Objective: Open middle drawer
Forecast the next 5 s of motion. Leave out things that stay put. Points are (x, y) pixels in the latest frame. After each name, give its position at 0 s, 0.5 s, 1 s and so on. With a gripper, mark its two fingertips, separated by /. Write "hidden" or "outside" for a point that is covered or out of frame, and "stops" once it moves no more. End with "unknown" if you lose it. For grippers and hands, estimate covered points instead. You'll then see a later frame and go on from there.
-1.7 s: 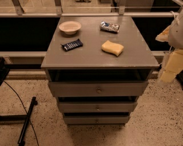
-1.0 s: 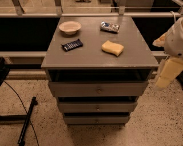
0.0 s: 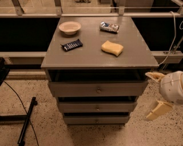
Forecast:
robot gripper: (146, 74)/(145, 119) (133, 83)/(137, 124) (124, 96)/(130, 134) (122, 102)/(127, 140) (123, 104)/(127, 141) (126, 105)/(128, 140) (128, 106)/(130, 139) (127, 103)/(128, 133) (126, 100)/(127, 127) (125, 97)/(126, 124) (123, 97)/(124, 123)

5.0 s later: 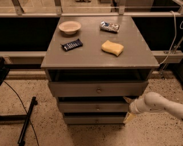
grey drawer with round knob: (98, 106) (98, 106) (98, 106) (98, 106) (98, 106) (98, 106) (98, 106) (98, 108) (98, 110) (98, 113) (98, 113)
robot gripper: (123, 97)/(124, 123) (123, 98)/(124, 123) (123, 99)/(123, 125) (123, 100)/(123, 127) (121, 99)/(122, 125) (120, 99)/(120, 121) (120, 100)/(119, 117) (119, 103)/(119, 114) (119, 108)/(119, 116) (121, 114)/(122, 124) (121, 113)/(123, 128)

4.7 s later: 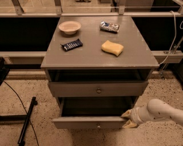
robot gripper: (122, 116)/(123, 127) (121, 112)/(124, 129) (121, 107)/(124, 131) (121, 102)/(125, 132) (122, 103)/(124, 127) (120, 105)/(121, 119) (119, 109)/(120, 114) (119, 111)/(119, 114) (119, 114)/(119, 116) (119, 117)/(119, 119) (119, 120)/(119, 122)

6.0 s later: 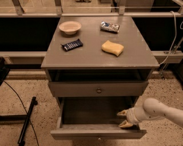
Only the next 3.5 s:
robot gripper: (117, 114)/(119, 126) (113, 113)/(115, 125) (111, 117)/(112, 125) (110, 123)/(111, 126) (110, 125)/(111, 128) (112, 127)/(112, 130) (115, 125)/(116, 127) (118, 121)/(119, 123)

